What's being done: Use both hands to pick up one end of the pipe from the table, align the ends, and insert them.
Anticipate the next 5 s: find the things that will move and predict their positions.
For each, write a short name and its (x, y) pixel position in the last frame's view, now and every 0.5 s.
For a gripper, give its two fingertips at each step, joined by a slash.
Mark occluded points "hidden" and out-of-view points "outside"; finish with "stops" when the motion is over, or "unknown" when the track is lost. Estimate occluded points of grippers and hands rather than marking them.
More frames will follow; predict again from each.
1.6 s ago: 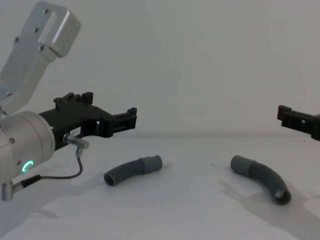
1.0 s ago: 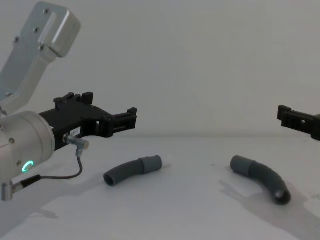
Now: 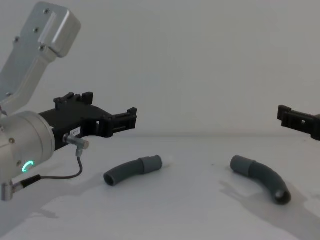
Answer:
robot's left gripper: (92, 96)/(134, 113) (92, 96)/(134, 113) (92, 97)/(133, 114) (96, 109)/(132, 126) (100, 125)/(131, 144) (105, 134)/(134, 152) (111, 140)/(139, 158) (117, 144)/(144, 162) (122, 149)/(148, 167) (125, 153)/(151, 170) (131, 157)/(148, 168)

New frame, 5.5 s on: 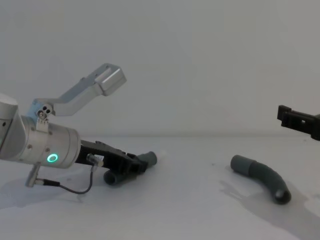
gray hose with white connector: (134, 166) (134, 166) (134, 166) (134, 166) (134, 166) (134, 166) (134, 166) (134, 166) (134, 161) (136, 142) (134, 130)
gray hose with open cuff: (262, 175) (262, 175) (262, 175) (262, 175) (262, 175) (262, 175) (262, 175) (262, 175) (261, 171) (257, 146) (250, 118)
robot's left gripper: (135, 160)/(144, 166) (135, 160)/(144, 166) (135, 160)/(144, 166) (135, 160)/(144, 166) (135, 160)/(144, 166) (135, 160)/(144, 166) (135, 160)/(144, 166) (135, 160)/(144, 166) (136, 157)/(145, 163) (139, 134)/(147, 141) (138, 123)/(144, 132)
robot's right gripper: (280, 109)/outside (273, 110)/(317, 102) (256, 129)/(296, 119) (247, 154)/(283, 144) (244, 167)/(279, 157) (242, 178)/(278, 168) (245, 179)/(273, 171) (254, 178)/(266, 174) (255, 176)/(265, 173) (248, 144)/(258, 142) (241, 115)/(250, 111)

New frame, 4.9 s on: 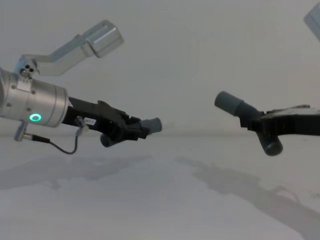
gray hose with white connector: (134, 130) (130, 130) (133, 128) (136, 127) (142, 128) (146, 131) (148, 132) (148, 133) (146, 132) stops
gray hose with open cuff: (251, 118) (247, 116) (247, 128) (248, 139) (249, 148) (248, 150) (246, 147) (245, 146) (243, 145) stops
robot's left gripper: (139, 124)/(146, 132) (134, 123)/(138, 133) (135, 119)/(137, 130) (142, 120)/(143, 131) (149, 121)/(149, 133) (152, 124)/(152, 135) (154, 125)/(154, 137) (154, 127)/(154, 138) (151, 126)/(151, 137) stops
robot's right gripper: (242, 118)/(252, 115) (236, 117)/(244, 111) (235, 134)/(240, 125) (235, 143)/(239, 134) (236, 154)/(240, 144) (234, 155)/(238, 146) (232, 151)/(237, 143) (231, 149)/(236, 141) (228, 149)/(233, 141) stops

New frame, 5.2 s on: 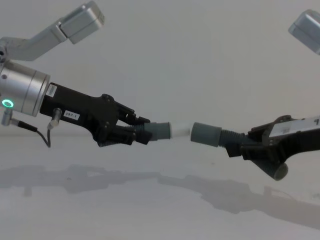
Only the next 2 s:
gray hose with white connector: (145, 133) (150, 131) (154, 134) (157, 137) (160, 140)
gray hose with open cuff: (241, 143) (242, 144) (244, 144) (246, 143) (247, 143)
robot's left gripper: (149, 126)/(150, 137) (155, 125)/(156, 135) (161, 127)/(162, 137) (164, 132)/(165, 142) (166, 134)/(167, 144)
robot's right gripper: (227, 147)/(232, 140) (228, 148)/(233, 141) (231, 147)/(236, 140) (232, 145)/(237, 139) (233, 145)/(238, 138)

